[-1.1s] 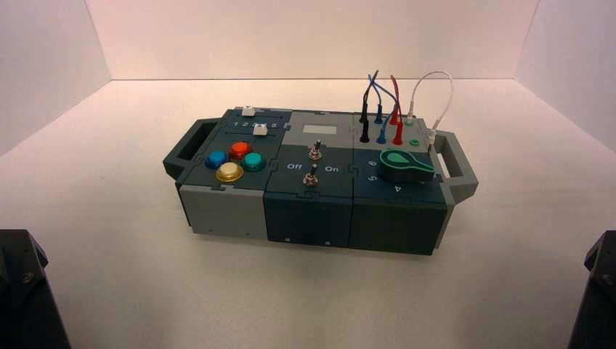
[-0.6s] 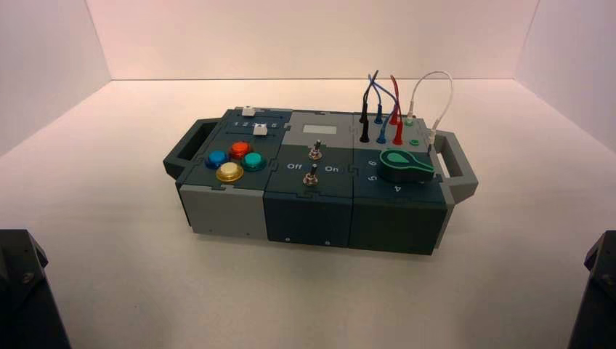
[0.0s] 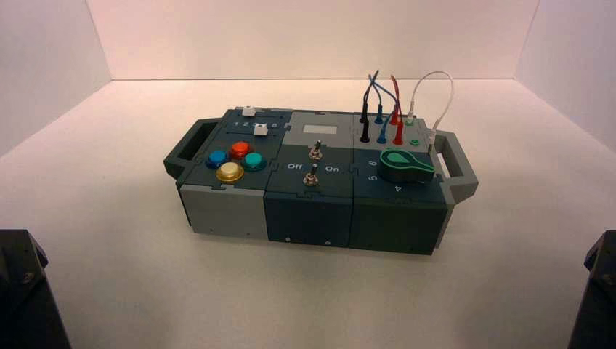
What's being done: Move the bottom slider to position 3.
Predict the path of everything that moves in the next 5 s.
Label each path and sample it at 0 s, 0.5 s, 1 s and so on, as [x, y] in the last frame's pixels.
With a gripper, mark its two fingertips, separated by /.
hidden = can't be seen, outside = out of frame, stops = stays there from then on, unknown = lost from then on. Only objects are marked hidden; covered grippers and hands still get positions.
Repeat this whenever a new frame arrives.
robot's left gripper: outside outside outside [179, 31]/[180, 31] [177, 38]/[178, 38] [173, 30]/[173, 30] stops
robot's right gripper: outside [458, 12]/[459, 12] [428, 44]/[428, 44] [394, 64]/[394, 64] [339, 94]/[339, 94] [302, 106]/[302, 106] [286, 117]/[287, 117] [276, 123]/[276, 123] [274, 130]/[274, 130] [269, 125]/[269, 125] [267, 126]/[268, 126]

